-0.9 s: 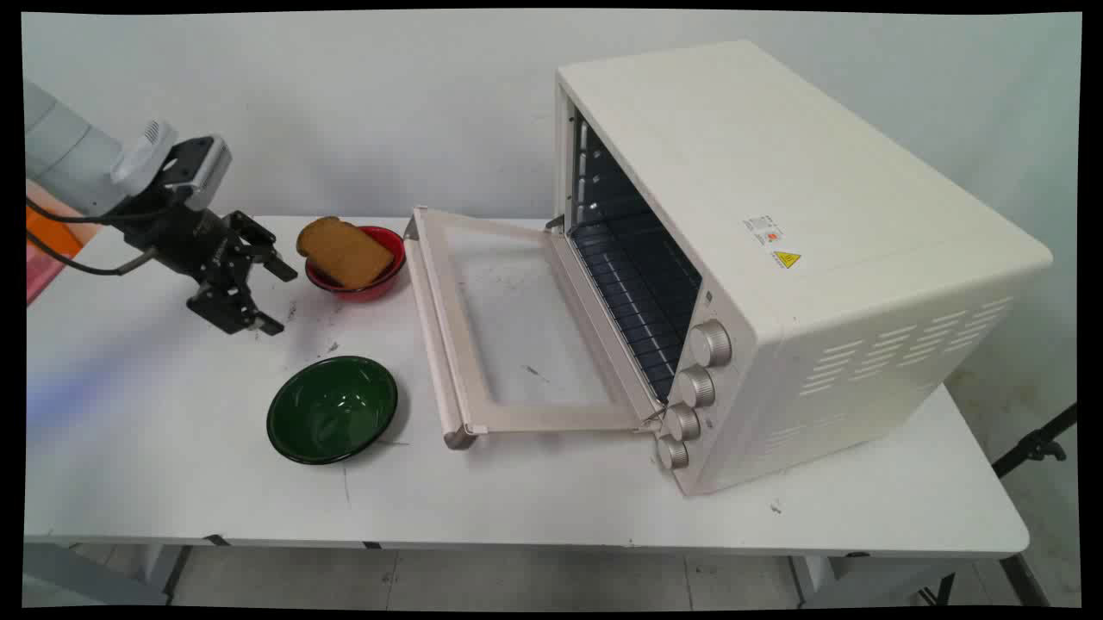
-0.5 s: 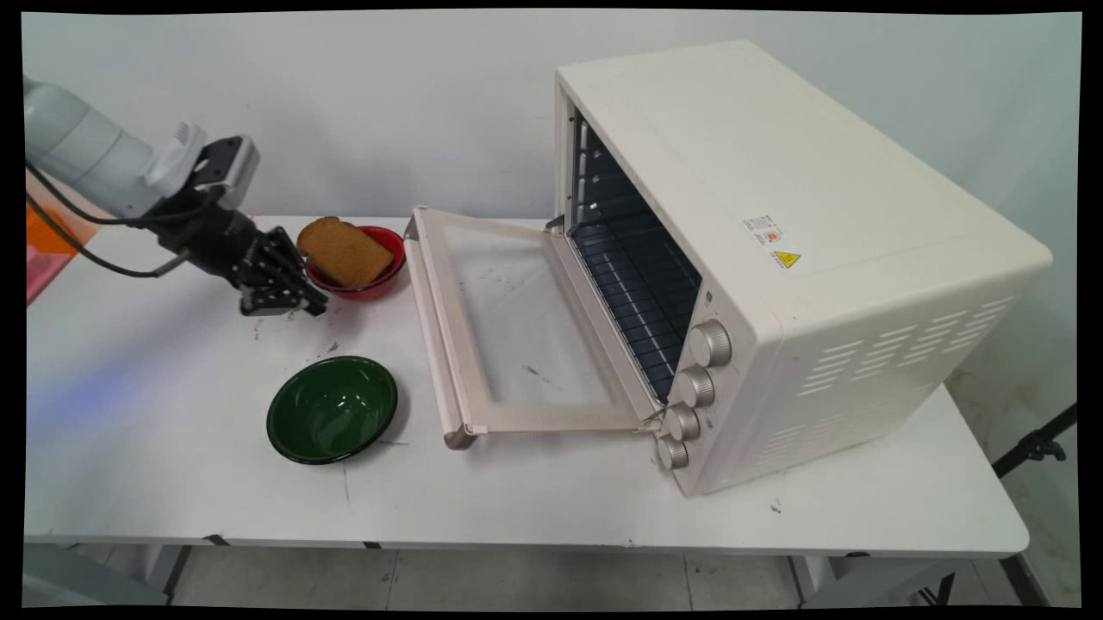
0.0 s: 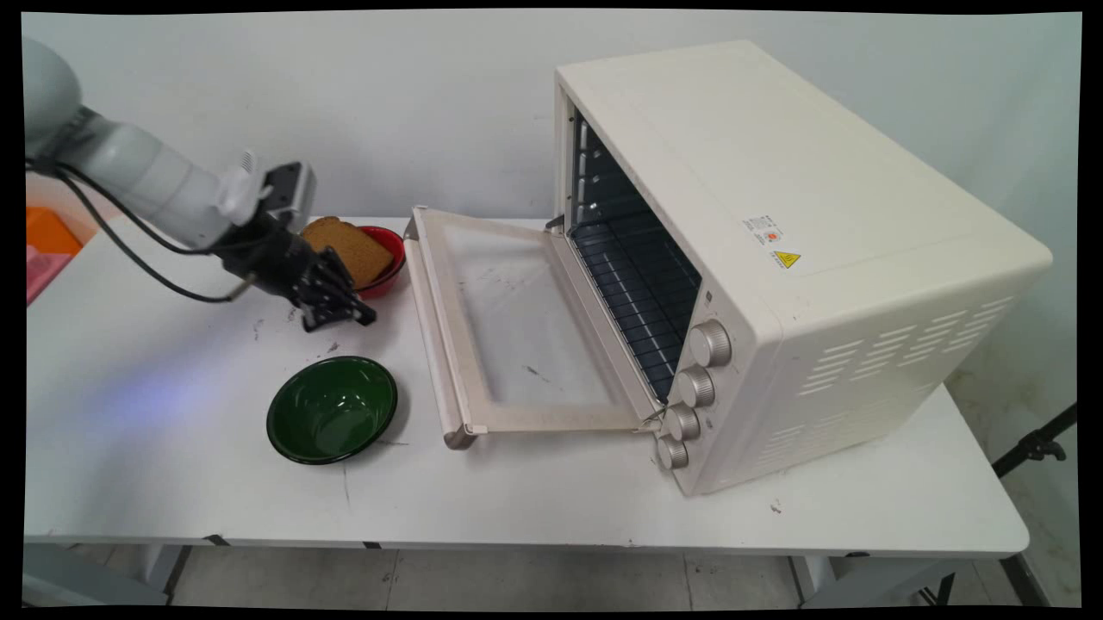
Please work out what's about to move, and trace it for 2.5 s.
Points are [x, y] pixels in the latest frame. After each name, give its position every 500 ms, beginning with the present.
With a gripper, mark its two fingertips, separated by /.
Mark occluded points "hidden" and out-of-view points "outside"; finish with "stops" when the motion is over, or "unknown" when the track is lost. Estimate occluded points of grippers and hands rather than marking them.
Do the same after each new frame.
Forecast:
glass oven door: [517, 320] [517, 320] [517, 320] [517, 320] [522, 313] [532, 299]
robot gripper: [374, 315]/[370, 322] [411, 333]/[408, 340] [426, 340]/[422, 347] [437, 337]/[434, 344] [455, 323]/[452, 330] [478, 306]/[474, 314]

